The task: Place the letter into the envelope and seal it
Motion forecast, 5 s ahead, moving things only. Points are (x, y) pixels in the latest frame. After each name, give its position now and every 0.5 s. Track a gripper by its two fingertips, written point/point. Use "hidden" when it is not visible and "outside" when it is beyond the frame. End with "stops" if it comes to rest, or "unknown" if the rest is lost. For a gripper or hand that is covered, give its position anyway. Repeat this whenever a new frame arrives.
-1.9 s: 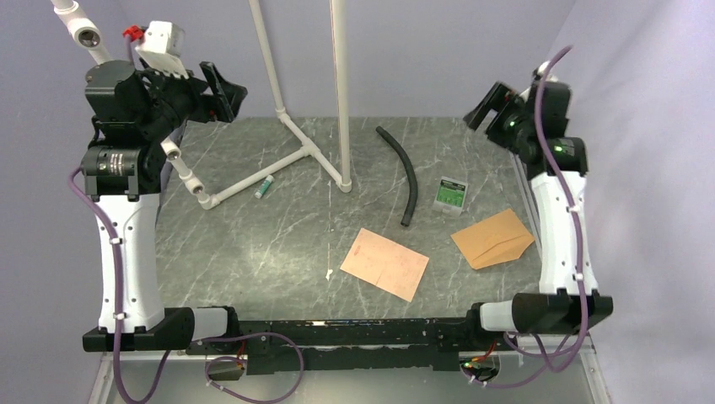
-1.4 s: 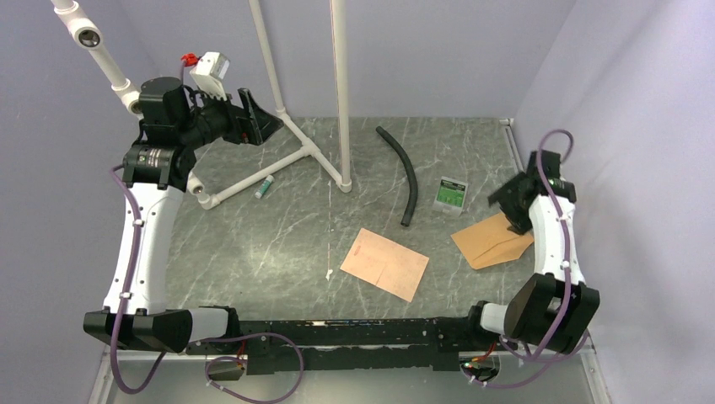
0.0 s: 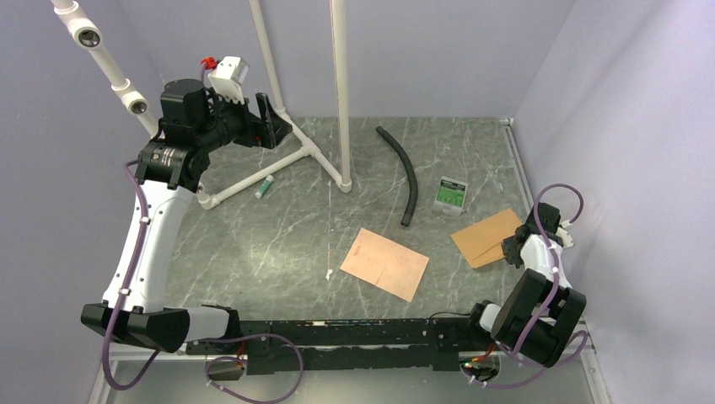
brown envelope: (492, 239) (484, 232) (436, 214) (360, 232) (313, 246) (321, 248) (330, 249) (316, 253) stops
robot's left gripper: (261, 120)/(291, 126) (263, 119)/(292, 124) (267, 122)/(295, 125) (262, 147)/(291, 147) (261, 181)/(289, 178) (297, 193)/(317, 188) (306, 221)/(320, 214) (293, 223)/(309, 215) (295, 245)/(306, 238) (298, 241)/(312, 233) (356, 226)/(368, 226)
robot's right gripper: (507, 254)/(508, 257) (501, 240)/(501, 240) (457, 211)/(457, 211) (373, 225)/(373, 225) (324, 239)/(341, 244) (346, 233)/(367, 236) (344, 252)/(348, 252) (329, 253)/(332, 253) (318, 249)/(336, 249) (373, 233)/(394, 239) (411, 259)/(430, 272)

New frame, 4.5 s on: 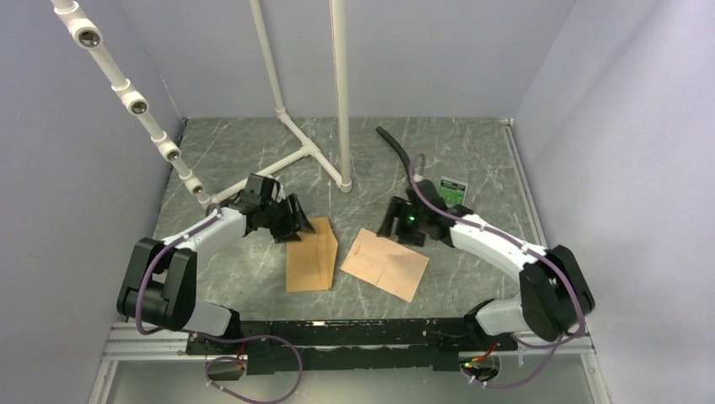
peach paper letter: (384, 264) (383, 264) (380, 263) (380, 263) (395, 229) (407, 178) (409, 119) (399, 123) (389, 132) (384, 145) (378, 158)
robot's left gripper: (300, 238)/(314, 231) (358, 229)/(371, 228) (365, 254)/(376, 255) (365, 254)/(375, 256) (356, 237)/(381, 241) (352, 156)/(377, 146) (357, 146)/(365, 117) (379, 119)/(379, 115) (363, 122)/(363, 122) (367, 150)/(367, 150) (368, 148)/(369, 158)
robot's right gripper: (378, 234)/(398, 240) (411, 261)/(430, 273) (402, 259)/(416, 271) (401, 261)/(411, 269) (410, 237)/(410, 237) (425, 158)/(425, 158) (426, 118)/(426, 118) (418, 127)/(418, 128) (412, 136)/(423, 147) (391, 148)/(401, 139) (402, 132)/(402, 132)

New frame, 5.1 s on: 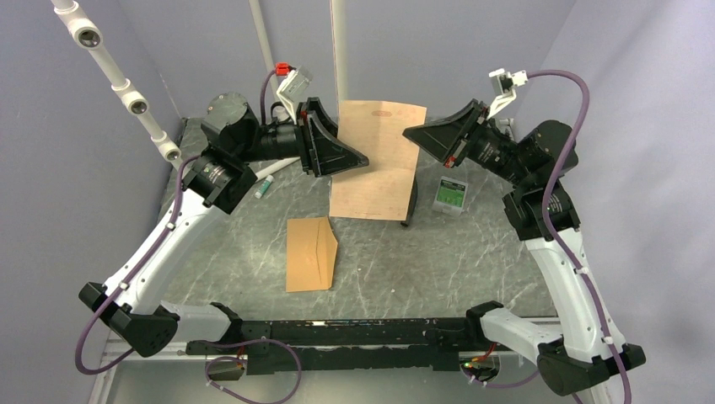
peach paper letter: (378, 160) (383, 150) (381, 150) (369, 155) (368, 154) (366, 153) (363, 152) (362, 151) (363, 152) (364, 150) (369, 143)
robot's left gripper: (367, 149)/(368, 158) (367, 153)/(367, 153) (366, 135)/(366, 135) (366, 145)/(366, 145) (371, 142)/(371, 142) (372, 139)/(372, 139) (357, 131)/(357, 131) (368, 142)/(368, 142) (370, 142)/(370, 142) (369, 142)/(369, 142) (335, 137)/(352, 146)
robot's right gripper: (405, 129)/(405, 129) (432, 113)/(432, 113) (415, 166)/(421, 133) (405, 136)/(422, 121) (388, 141)/(396, 143) (390, 139)/(399, 137) (397, 130)/(410, 131) (373, 136)/(382, 136) (377, 140)/(378, 138) (378, 139)/(378, 139) (387, 131)/(387, 131)

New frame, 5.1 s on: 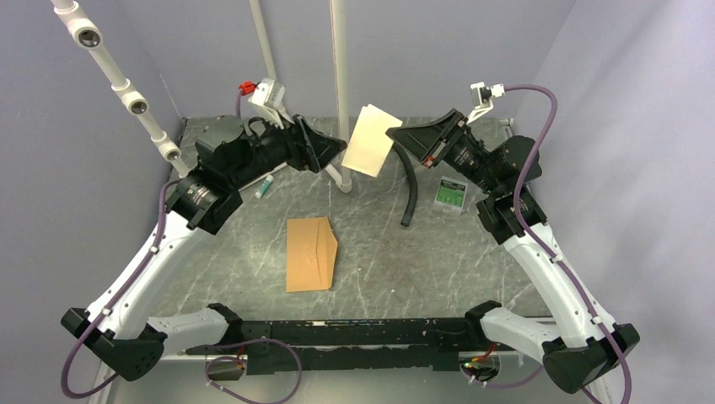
peach paper letter: (371, 141) (369, 141) (368, 142) (367, 148) (367, 155) (370, 142) (376, 122) (373, 146) (363, 188) (354, 212) (351, 211)
robot's left gripper: (323, 134)/(345, 141) (323, 131)/(345, 139) (358, 146)/(361, 148) (356, 156)/(356, 156) (358, 168)/(358, 169) (356, 138)/(355, 147) (364, 125)/(364, 126) (357, 149)/(357, 149) (348, 199)/(348, 199) (339, 209)/(339, 209) (339, 207)/(339, 207)
robot's right gripper: (388, 129)/(388, 129) (383, 129)/(384, 129) (381, 130)/(381, 130) (377, 141)/(381, 126) (370, 147)/(370, 146) (396, 119)/(396, 119) (395, 105)/(395, 105) (379, 129)/(392, 114) (351, 201)/(357, 180) (358, 210)/(360, 196) (352, 210)/(352, 209)

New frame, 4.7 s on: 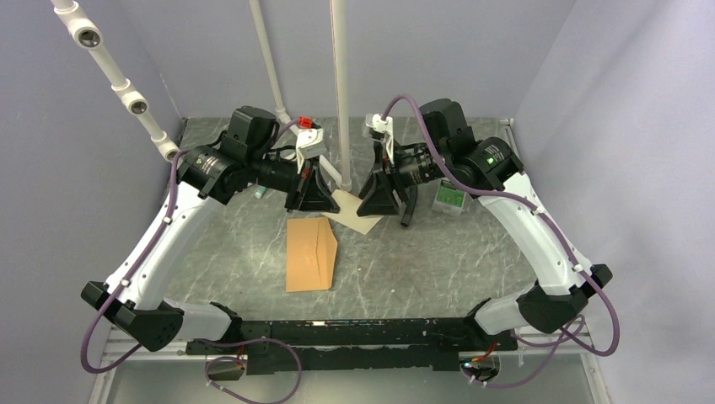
peach paper letter: (353, 212) (349, 212) (344, 223) (339, 235) (335, 244) (333, 245) (325, 246) (322, 247) (321, 247) (322, 248) (327, 249)
robot's left gripper: (339, 209)/(339, 209) (336, 201)/(336, 206) (281, 207)/(306, 211) (282, 248)/(302, 243) (282, 268)/(305, 261) (274, 263)/(298, 254) (280, 268)/(301, 259) (285, 268)/(304, 260) (288, 267)/(306, 259) (290, 265)/(306, 258) (296, 264)/(310, 257)
robot's right gripper: (357, 213)/(358, 198) (349, 207)/(349, 207) (348, 196)/(348, 196) (323, 234)/(324, 234) (335, 243)/(335, 243) (338, 243)/(338, 243) (330, 245)/(330, 245) (324, 245)/(324, 245) (317, 248)/(318, 248) (313, 244)/(328, 246) (321, 247)/(328, 248)

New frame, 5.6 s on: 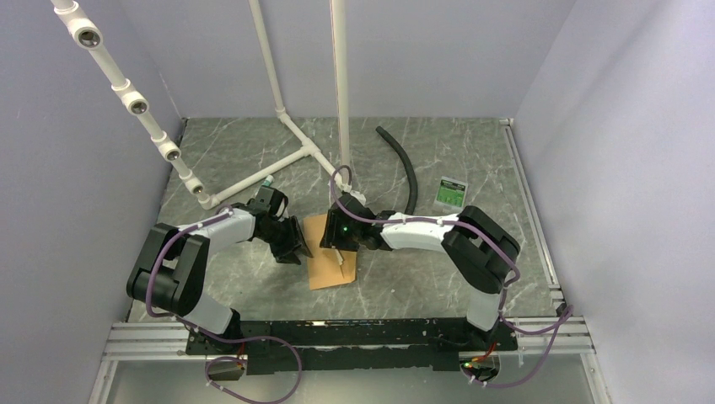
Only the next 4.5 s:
green and white glue stick: (264, 186) (264, 186) (264, 186) hidden hidden hidden (264, 187) (265, 187) (287, 191) (321, 194)
robot's left gripper: (300, 262)/(311, 256) (303, 262)/(313, 256) (306, 268)/(316, 261) (311, 272)/(317, 266) (287, 246)/(306, 235) (265, 197)/(291, 195) (253, 192)/(278, 194) (260, 192)/(271, 192) (284, 195)/(285, 195) (328, 204)/(329, 205)
robot's right gripper: (321, 244)/(335, 247) (323, 242)/(341, 243) (325, 253)/(345, 255) (321, 253)/(340, 257) (327, 238)/(347, 240) (345, 216)/(365, 212) (361, 216)/(381, 213) (364, 214)/(383, 212) (367, 205)/(384, 206) (342, 191)/(357, 194)

